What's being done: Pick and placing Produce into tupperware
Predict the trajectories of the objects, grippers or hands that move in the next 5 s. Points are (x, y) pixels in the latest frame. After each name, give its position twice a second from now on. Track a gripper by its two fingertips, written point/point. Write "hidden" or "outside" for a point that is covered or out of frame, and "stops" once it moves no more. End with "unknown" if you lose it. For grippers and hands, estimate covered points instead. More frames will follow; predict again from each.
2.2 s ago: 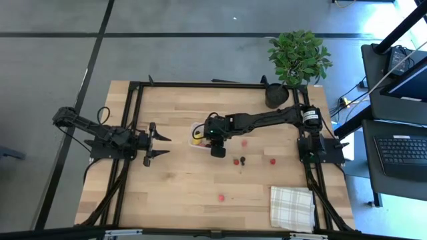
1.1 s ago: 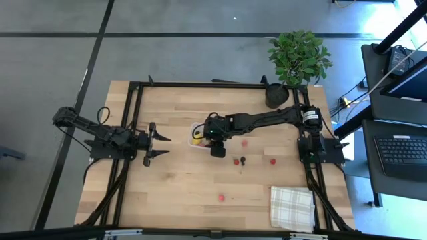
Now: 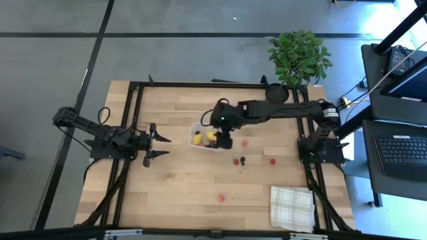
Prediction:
robot's right gripper: (215, 136)/(216, 126) (229, 126)/(232, 117) (230, 122)/(234, 114) (227, 123)/(231, 115) (223, 129)/(227, 121) (219, 133)/(222, 125) (217, 125)/(219, 116) (219, 118)/(221, 110) (221, 123)/(223, 115) (224, 128)/(225, 120) (223, 130)/(224, 121)

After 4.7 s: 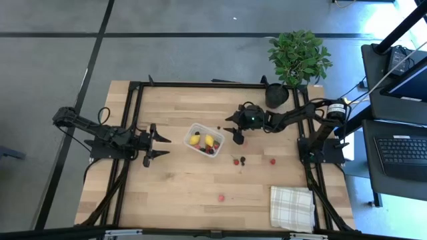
small dark berry: (219, 127) (219, 127) (219, 127) (219, 127) (219, 127) (219, 127) hidden hidden hidden (218, 120) (209, 128)
robot's right gripper: (223, 129)/(225, 120) (223, 127)/(226, 118) (221, 128)/(223, 119) (218, 131)/(220, 123) (217, 133)/(219, 125) (217, 131)/(218, 126) (217, 131)/(218, 128) (218, 129)/(218, 127) (220, 124)/(221, 122) (218, 119)/(219, 117) (208, 128)/(208, 126)

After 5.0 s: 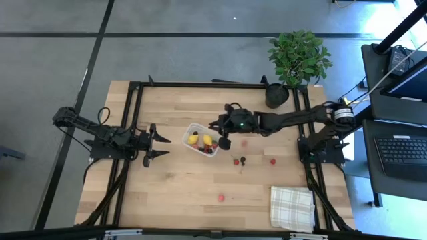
small dark berry: (209, 127) (202, 139) hidden hidden hidden hidden hidden hidden (215, 136) stops
robot's right gripper: (209, 128)/(209, 125) (201, 141)/(202, 139) (210, 144)/(210, 142) (214, 136)/(214, 133) (215, 132)/(216, 129) (216, 132)/(216, 129) (215, 133)/(215, 128) (209, 131)/(209, 126) (220, 141)/(220, 135) (240, 145)/(240, 140) (246, 148)/(245, 143)

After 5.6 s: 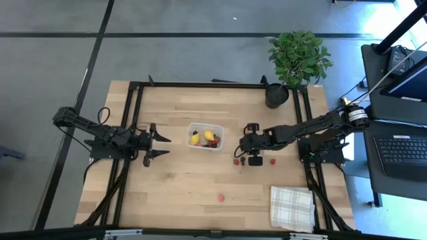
pink berry: hidden hidden hidden hidden hidden hidden hidden (214, 128) (205, 131) (202, 135) (202, 137)
robot's right gripper: (244, 148)/(244, 142) (244, 150)/(244, 140) (244, 147)/(245, 137) (244, 146)/(245, 138) (244, 146)/(245, 141) (244, 145)/(244, 141) (230, 138)/(230, 134) (216, 130)/(216, 126) (204, 134)/(204, 130) (201, 138)/(200, 134) (203, 137)/(203, 134)

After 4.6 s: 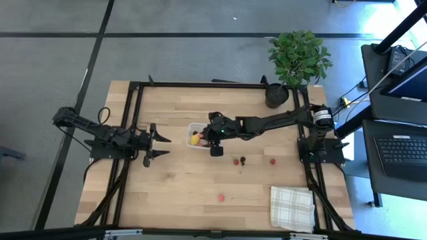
robot's right gripper: (201, 138)/(201, 135) (204, 136)/(204, 133) (204, 136)/(205, 132) (204, 136)/(205, 132) (204, 136)/(205, 132) (204, 136)/(205, 132) (204, 136)/(205, 132) (204, 139)/(205, 130) (203, 141)/(203, 131) (210, 148)/(210, 138) (230, 163)/(231, 152)

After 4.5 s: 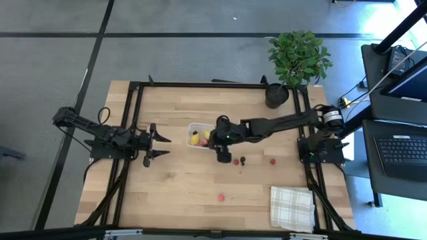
robot's right gripper: (210, 148)/(210, 138) (230, 163)/(231, 152) (237, 166)/(238, 155) (235, 167)/(236, 157) (235, 168)/(237, 158) (235, 166)/(236, 160) (234, 166)/(235, 161) (222, 161)/(222, 156) (210, 144)/(210, 139) (207, 141)/(207, 136) (207, 142)/(207, 137)

